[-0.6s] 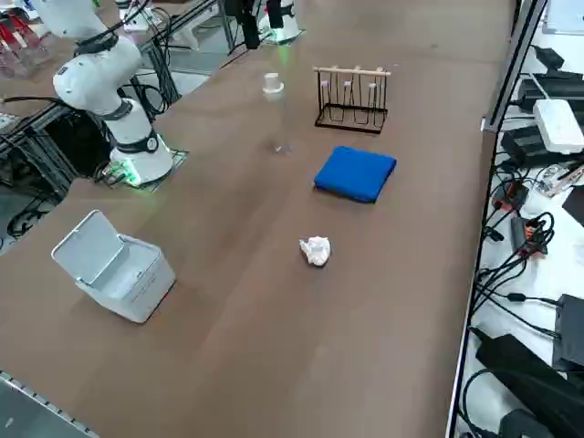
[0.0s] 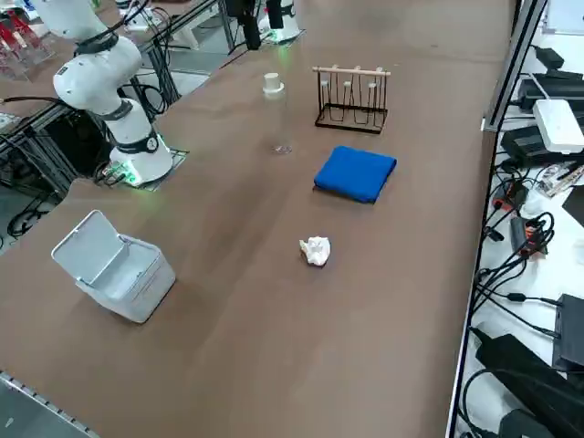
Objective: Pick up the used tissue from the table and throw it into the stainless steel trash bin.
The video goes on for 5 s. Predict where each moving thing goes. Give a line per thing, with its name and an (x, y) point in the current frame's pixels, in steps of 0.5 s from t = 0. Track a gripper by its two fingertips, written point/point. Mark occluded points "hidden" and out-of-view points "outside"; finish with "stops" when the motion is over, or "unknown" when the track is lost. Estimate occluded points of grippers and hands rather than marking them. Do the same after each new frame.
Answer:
crumpled white tissue: (316, 250) (316, 250) (316, 250) (316, 250) (316, 250) (316, 250) (317, 249) (319, 248) (316, 238) (312, 228) hidden
gripper: (254, 49)/(278, 30) (262, 76)/(285, 55) (277, 135)/(293, 110) (293, 197)/(306, 169) (302, 225)/(314, 196) (307, 243)/(318, 215) (310, 263)/(320, 236) (312, 265)/(321, 242) (317, 257)/(321, 247) (301, 239)/(305, 230) (221, 247)/(225, 240)

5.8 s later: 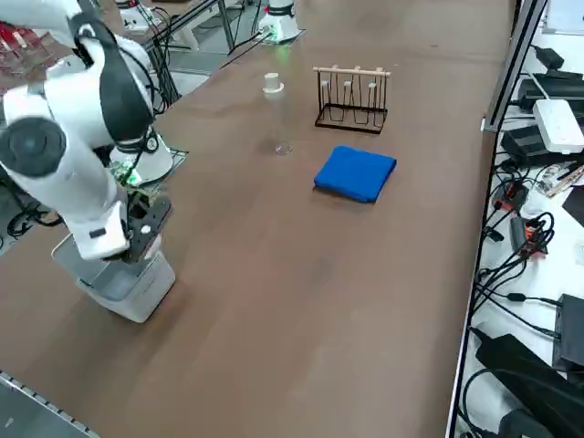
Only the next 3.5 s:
gripper: (137, 246)/(142, 238) (131, 262)/(145, 237) (105, 268)/(124, 231) (92, 248)/(112, 207) (144, 184)/(165, 145) (223, 110)/(242, 78) (265, 68)/(286, 39) (281, 50)/(303, 25)

